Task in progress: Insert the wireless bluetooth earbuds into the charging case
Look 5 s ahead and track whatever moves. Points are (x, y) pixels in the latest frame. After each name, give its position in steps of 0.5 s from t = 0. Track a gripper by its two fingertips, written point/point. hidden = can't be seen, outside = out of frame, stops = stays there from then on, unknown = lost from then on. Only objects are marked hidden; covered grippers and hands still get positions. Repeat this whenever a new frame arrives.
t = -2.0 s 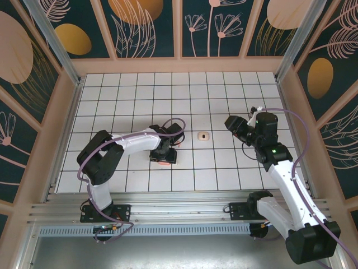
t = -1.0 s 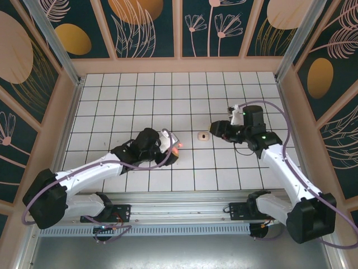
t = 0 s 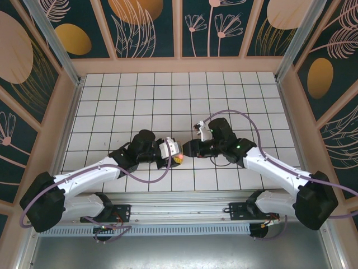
pink charging case: (178, 154) (179, 153) (179, 152) (186, 145) (190, 145) (190, 152) (189, 153) (189, 154) (190, 153) stops
robot's left gripper: (178, 147)/(181, 158) (179, 147)/(182, 158) (178, 144)/(182, 159) (174, 138)/(179, 155) (178, 138)/(181, 153) (183, 147)/(183, 157) (183, 152)/(183, 156) (184, 155)/(185, 158) (187, 153)/(188, 157) (188, 153)/(188, 157) (189, 149)/(189, 158)
robot's right gripper: (181, 151)/(187, 151) (179, 154)/(184, 154) (179, 153)/(181, 153) (191, 144)/(192, 143) (195, 150)/(196, 147) (191, 155)/(191, 152) (190, 156)/(190, 153) (199, 157)/(201, 146) (195, 158)/(195, 148) (194, 155)/(194, 151) (194, 153)/(193, 149)

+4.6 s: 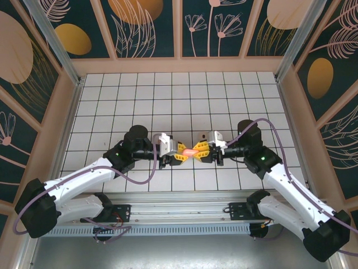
pink charging case: (190, 152) (190, 151) (190, 151) (190, 150) (189, 150) (185, 147) (165, 135) (151, 131) (146, 130) stops
robot's left gripper: (188, 152)/(188, 157) (189, 149)/(189, 158) (189, 151)/(189, 155) (189, 150)/(189, 154) (189, 152)/(189, 156) (184, 148)/(184, 152) (165, 136)/(166, 139) (150, 136)/(152, 137) (146, 135)/(148, 136) stops
robot's right gripper: (194, 154)/(194, 151) (193, 153)/(193, 150) (193, 154)/(193, 148) (195, 150)/(196, 142) (196, 145)/(198, 136) (196, 143)/(198, 133) (194, 123)/(200, 119) (182, 129)/(190, 130) (173, 139)/(181, 138) (174, 142)/(182, 141) (175, 143)/(181, 142)

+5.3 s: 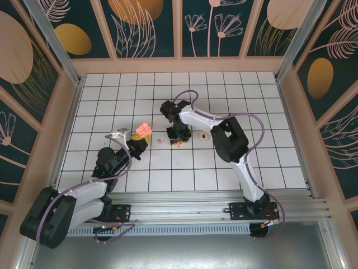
pink charging case: (144, 130) (146, 132) (162, 133) (169, 133) (173, 134) (174, 131) (174, 131) (175, 129) stops
pink earbud: (179, 144) (180, 144) hidden hidden hidden hidden hidden hidden (177, 132) stops
robot's left gripper: (145, 135)/(147, 136) (145, 136)/(147, 137) (160, 137)/(161, 139) (173, 138)/(174, 141) (174, 136)/(175, 139) stops
robot's right gripper: (175, 144)/(181, 143) (177, 143)/(181, 143) (180, 124)/(183, 124) (187, 123)/(190, 122) (178, 131)/(181, 129) (179, 129)/(183, 127) (177, 130)/(182, 127) (172, 133)/(181, 127) (181, 123)/(187, 120) (178, 127)/(184, 124) (179, 130)/(184, 128)

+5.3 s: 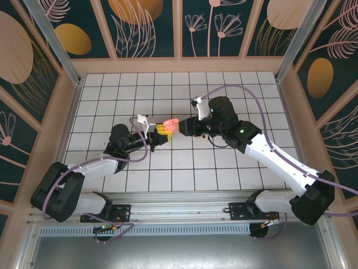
pink charging case: (171, 125) (148, 118) (128, 113) (124, 115) stops
pink earbud: (173, 127) (150, 119) (130, 114) (126, 116) stops
robot's left gripper: (171, 129)/(172, 131) (146, 115)/(148, 116) (128, 117)/(130, 117) (125, 121)/(127, 120) stops
robot's right gripper: (178, 125)/(185, 123) (175, 121)/(183, 120) (163, 132)/(170, 129) (157, 139)/(163, 136) (158, 143)/(163, 141) (159, 145)/(164, 144) (159, 137)/(165, 134) (160, 142)/(166, 140) (161, 147)/(167, 145) (160, 149)/(166, 147) (157, 147)/(164, 145)

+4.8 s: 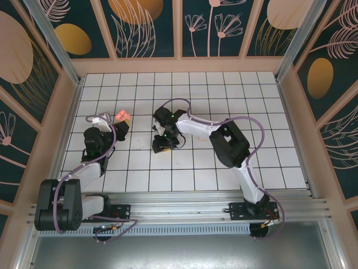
pink charging case: (123, 117) (124, 117) (124, 117) (124, 117) (124, 117) (124, 117) (125, 116) (132, 117) (136, 119) (138, 120) (146, 121)
pink earbud: (125, 117) (126, 117) (126, 117) (126, 118) (126, 118) (126, 118) (127, 117) (135, 117) (138, 119) (141, 121) (149, 121)
robot's left gripper: (124, 121)/(126, 121) (125, 121)/(127, 121) (125, 121)/(127, 121) (125, 122)/(127, 122) (125, 122)/(127, 122) (125, 122)/(127, 122) (127, 121)/(128, 121) (134, 121)/(136, 121) (137, 124)/(139, 124) (138, 125)/(140, 125) (148, 128)/(150, 129)
robot's right gripper: (157, 152)/(164, 150) (157, 143)/(165, 141) (158, 144)/(165, 141) (159, 145)/(165, 143) (159, 145)/(164, 142) (159, 144)/(164, 143) (164, 144)/(168, 143) (166, 138)/(170, 138) (166, 130)/(170, 130) (166, 119)/(170, 119) (165, 111)/(168, 111)

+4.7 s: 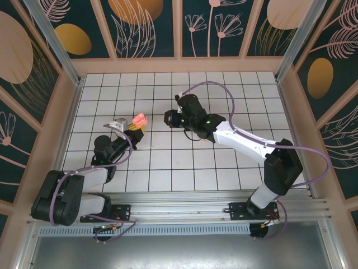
pink charging case: (140, 120) (150, 121) (153, 119) (153, 118) (153, 117) (153, 117) (154, 117) (154, 118) (154, 119) stops
pink earbud: (143, 121) (153, 121) (156, 120) hidden hidden hidden hidden hidden hidden hidden hidden
robot's left gripper: (141, 125)/(143, 126) (152, 127)/(154, 129) (155, 123)/(157, 124) (155, 122)/(157, 124) (154, 121)/(156, 122) (154, 121)/(156, 122) (154, 121)/(156, 123) (154, 122)/(156, 125) (154, 123)/(156, 125) (156, 124)/(158, 127) (156, 125)/(158, 128)
robot's right gripper: (166, 117)/(170, 117) (163, 109)/(166, 109) (157, 112)/(160, 112) (153, 115)/(156, 115) (151, 116)/(154, 115) (150, 117)/(153, 116) (151, 118)/(154, 117) (152, 119)/(156, 118) (153, 120)/(156, 119) (155, 122)/(158, 121) (154, 125)/(160, 122)

